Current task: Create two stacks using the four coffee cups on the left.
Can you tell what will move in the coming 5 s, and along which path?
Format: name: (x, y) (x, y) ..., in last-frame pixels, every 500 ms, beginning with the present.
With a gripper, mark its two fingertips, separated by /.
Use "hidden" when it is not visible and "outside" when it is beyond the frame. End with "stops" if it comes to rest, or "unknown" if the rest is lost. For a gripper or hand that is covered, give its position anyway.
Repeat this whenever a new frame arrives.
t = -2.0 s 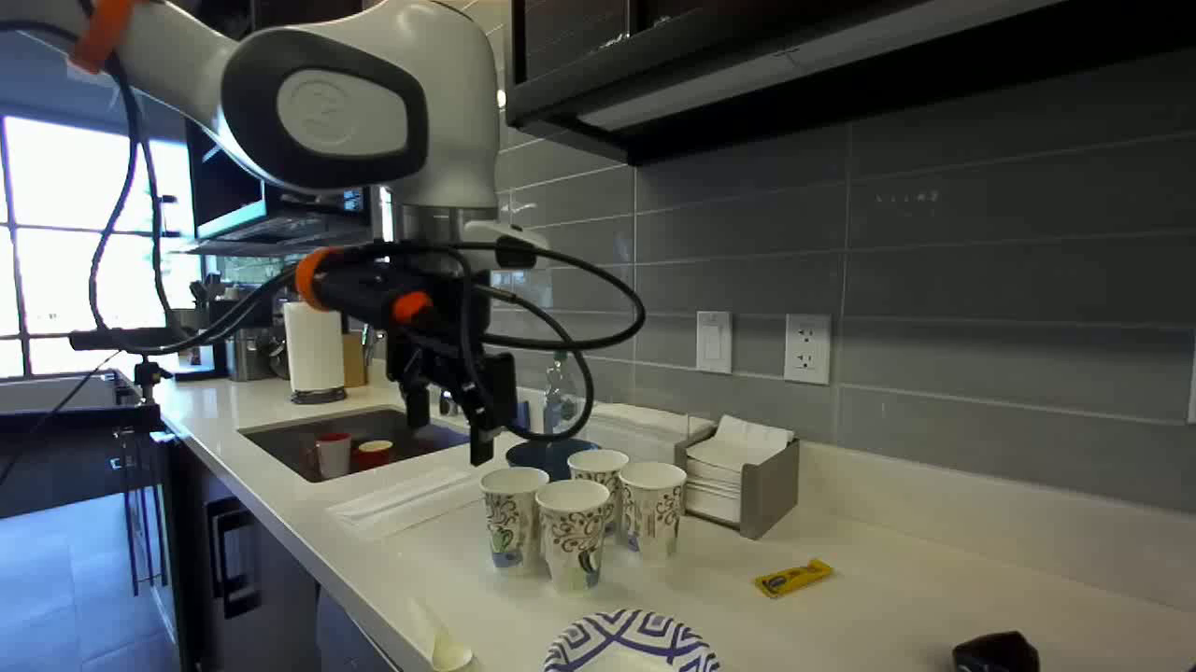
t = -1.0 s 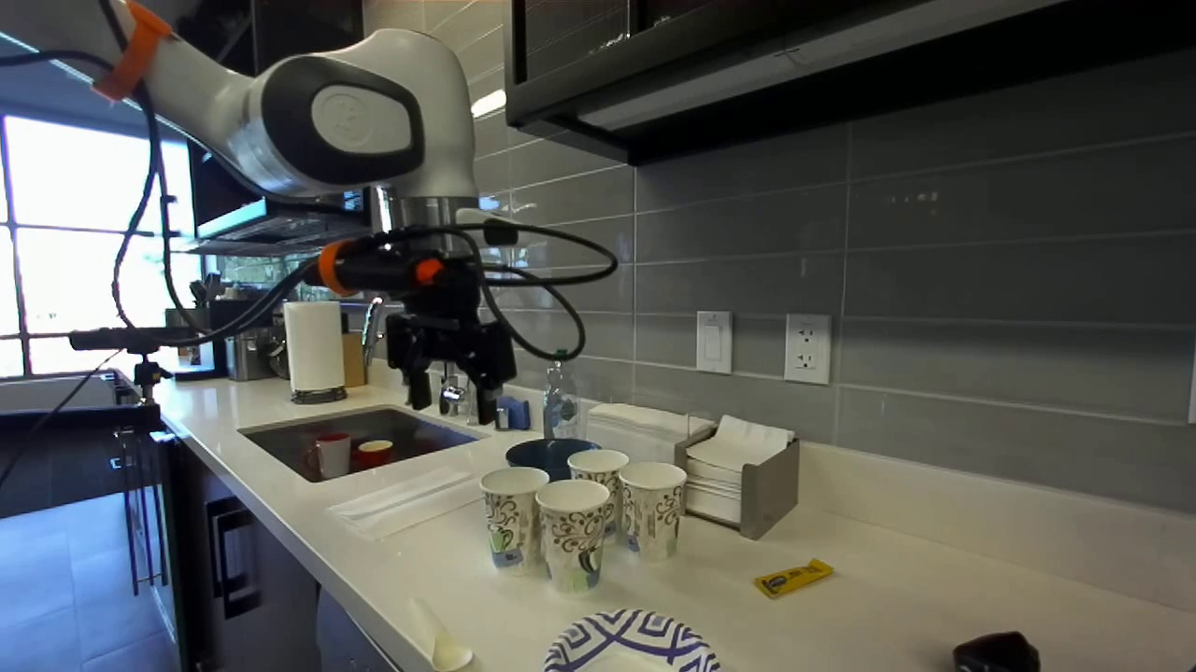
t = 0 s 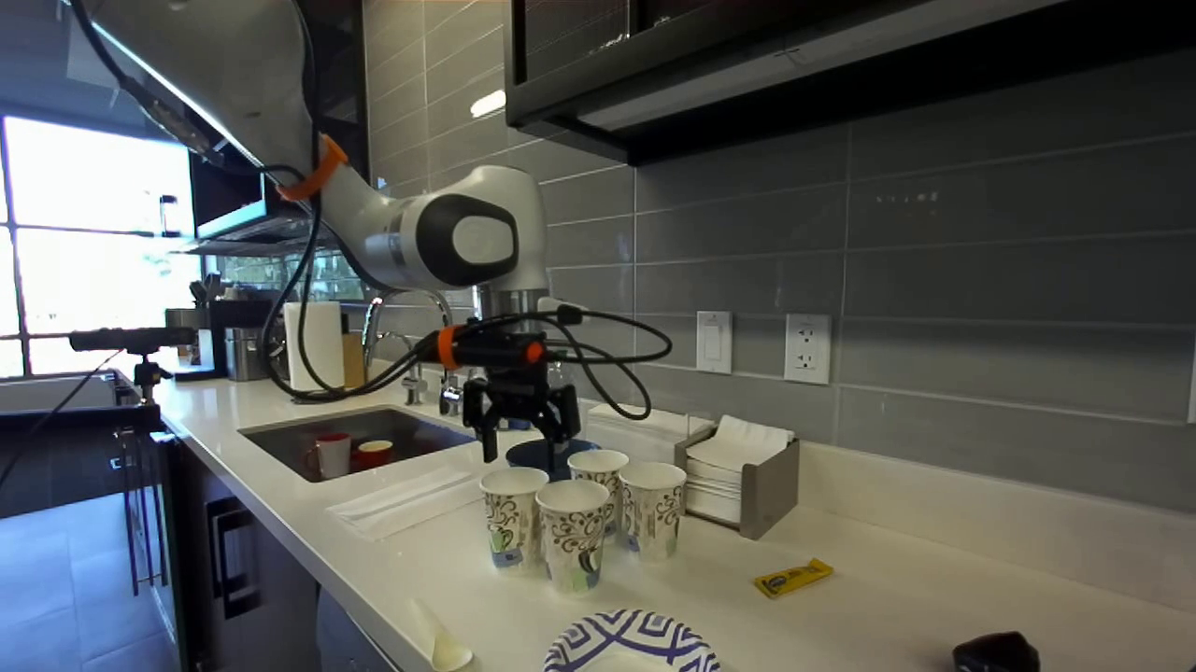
patterned paper coffee cup: (514, 519) (514, 519) (512, 519) (520, 519) (505, 501) (503, 432) (536, 386) (566, 395) (572, 399) (576, 403) (581, 407)
patterned paper coffee cup: (574, 534) (574, 534) (577, 534) (574, 531) (563, 517) (564, 439) (596, 388) (624, 395) (630, 403) (633, 409) (637, 414)
gripper: (552, 469)/(493, 460) (561, 489)/(505, 479) (554, 498)/(527, 493) (549, 494)/(545, 494) (540, 481)/(537, 480) (537, 402)/(534, 402) (570, 357)/(567, 357) (599, 366)/(596, 366) (604, 374)/(601, 374) (607, 380)/(605, 380) (612, 383)/(609, 383)

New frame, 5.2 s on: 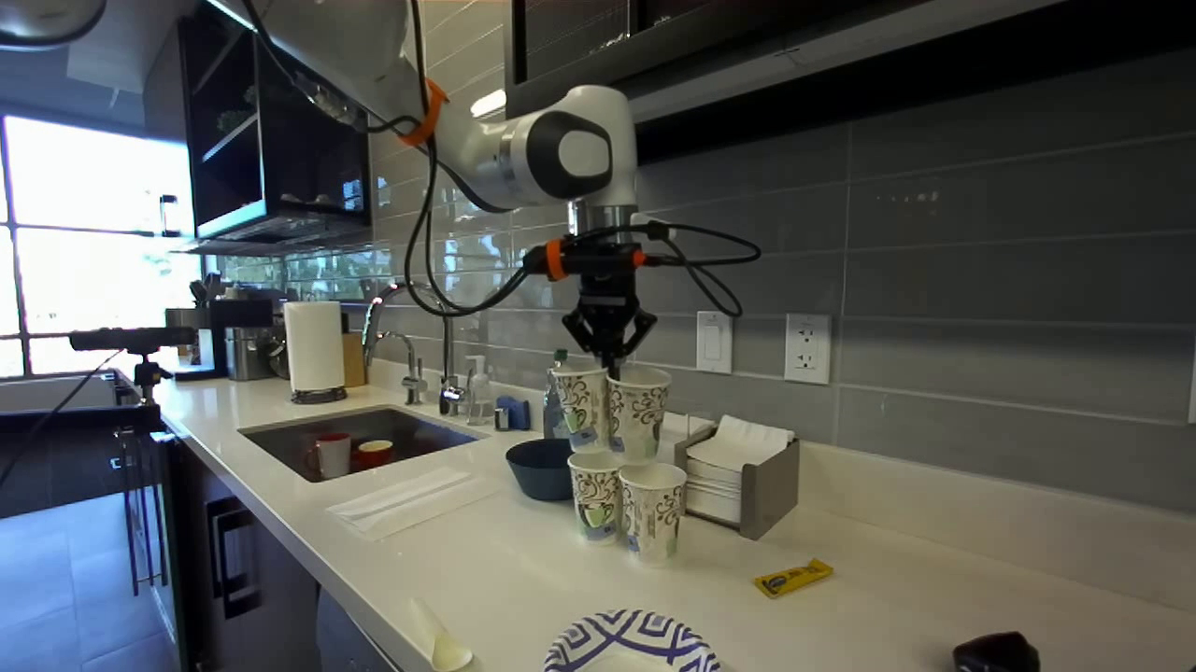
patterned paper coffee cup: (583, 409) (585, 410) (586, 411) (587, 411) (589, 411) (589, 413) (589, 413) (590, 424) (595, 458) (598, 485) (598, 485)
patterned paper coffee cup: (639, 416) (639, 418) (640, 418) (641, 418) (643, 418) (644, 422) (645, 423) (646, 424) (649, 429) (652, 441) (652, 479)
gripper: (614, 384)/(611, 384) (615, 387)/(612, 386) (616, 389)/(613, 389) (617, 390)/(614, 390) (620, 386)/(617, 385) (619, 390)/(616, 390) (622, 389)/(619, 389) (621, 388)/(618, 388) (621, 390)/(614, 389) (637, 388)/(599, 385) (645, 388)/(588, 382)

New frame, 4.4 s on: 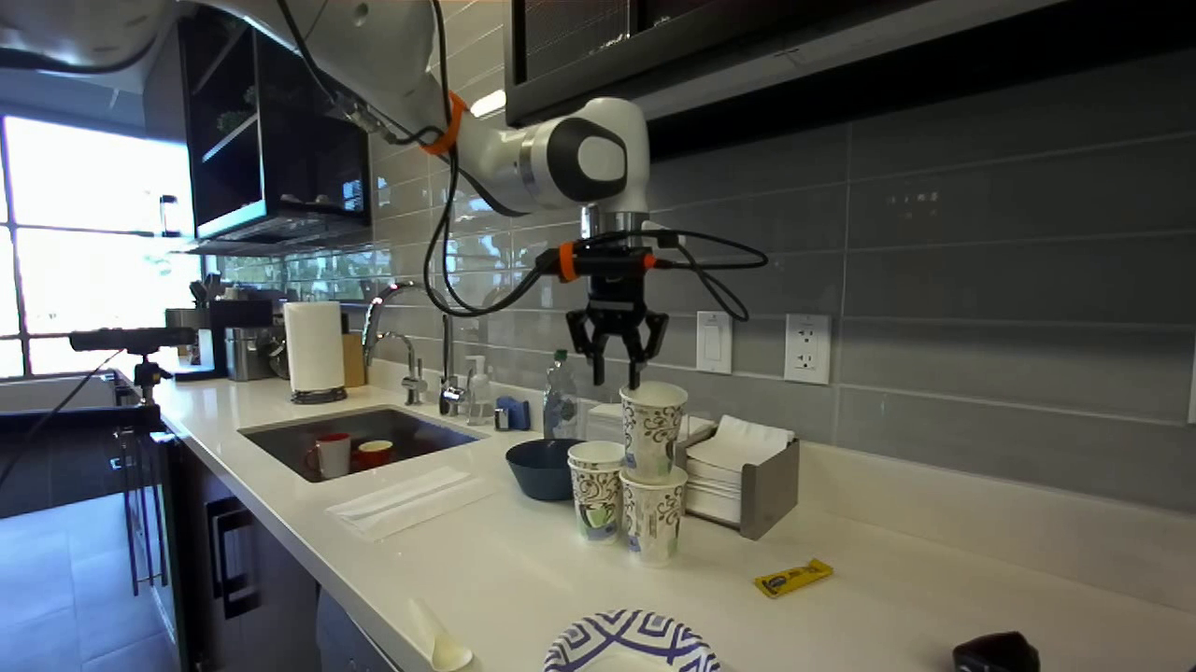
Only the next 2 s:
patterned paper coffee cup: (652, 433) (652, 471) (652, 504) stops
gripper: (633, 389)/(602, 386) (646, 386)/(588, 381) (645, 387)/(588, 381) (630, 379)/(573, 374) (609, 389)/(557, 383)

